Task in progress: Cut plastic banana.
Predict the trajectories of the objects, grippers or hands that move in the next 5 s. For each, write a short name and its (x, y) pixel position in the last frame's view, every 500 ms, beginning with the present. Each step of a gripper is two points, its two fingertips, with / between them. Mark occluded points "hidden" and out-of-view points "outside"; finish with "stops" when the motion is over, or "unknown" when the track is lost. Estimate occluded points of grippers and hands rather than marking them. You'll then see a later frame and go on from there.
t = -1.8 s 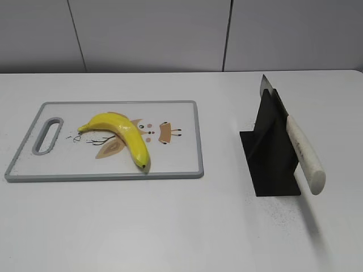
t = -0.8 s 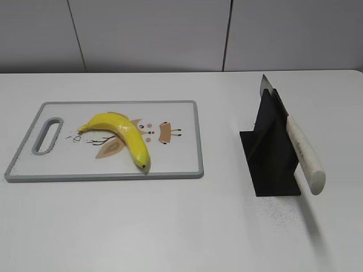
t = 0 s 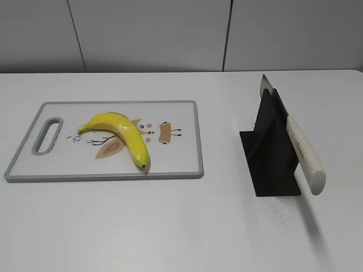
white-handled knife: (294, 132) (294, 132) (294, 132) (294, 132) (294, 131) (295, 130) (300, 127) (305, 111) (314, 76) (301, 39) (260, 32)
robot's right gripper: outside outside (352, 151)/outside (293, 173)/(329, 169) (300, 176)/(313, 175) (301, 175)/(313, 174) (307, 163)/(320, 163) (314, 140)/(327, 140) (332, 95)/(346, 95) (337, 50)/(349, 47) (293, 32)/(301, 26)

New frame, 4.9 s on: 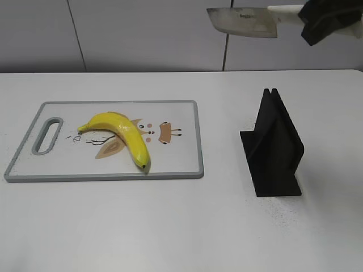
white-handled knife: (280, 22) (196, 61) (153, 77) (142, 73) (137, 74) (135, 78) (140, 101) (143, 114) (145, 114) (145, 97) (151, 89)
robot's left gripper: outside outside (50, 45)/(50, 73) (73, 74)/(68, 100) (76, 78)/(75, 91) (77, 85)/(77, 85) (90, 114)/(90, 114) (101, 137)/(101, 137) (99, 134)/(99, 134) (95, 108)/(95, 108) (102, 63)/(107, 92)
robot's right gripper: (311, 35)/(320, 30) (241, 61)/(242, 53) (204, 76)/(203, 68) (195, 77)/(194, 70) (192, 77)/(191, 70) (190, 81)/(190, 74) (193, 109)/(193, 103) (197, 140)/(197, 134) (199, 124)/(198, 118) (202, 105)/(201, 99) (203, 91)/(202, 85)

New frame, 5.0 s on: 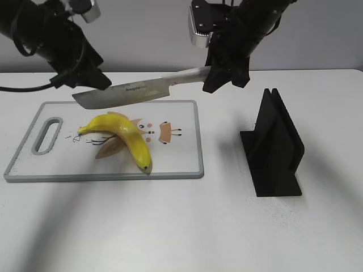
white-handled knife: (152, 88) (172, 57) (194, 25) (235, 18) (273, 46) (310, 72) (345, 92) (344, 98) (325, 111) (312, 116) (315, 106)
robot's left gripper: (101, 57)/(107, 86) (53, 11)/(76, 30) outside/(23, 34) outside outside outside stops
robot's right gripper: (205, 92)/(204, 85) (215, 75)/(216, 70) (235, 43)/(240, 39) (260, 29)/(269, 28) (307, 81)/(317, 79) (354, 140)/outside outside outside (343, 160)/(355, 160) (326, 164)/(338, 164) (331, 143)/(343, 143)

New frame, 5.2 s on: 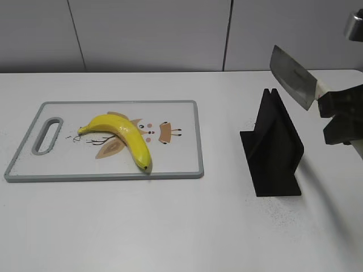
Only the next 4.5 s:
white-handled knife: (318, 100) (320, 99) (313, 109) (304, 123) (300, 133) (298, 138) stops
robot's right gripper: (335, 139)/(347, 140) (331, 137)/(344, 138) (321, 146)/(334, 145) (309, 162)/(322, 161) (293, 165)/(316, 163) (279, 104)/(327, 98) (354, 56)/outside outside outside outside

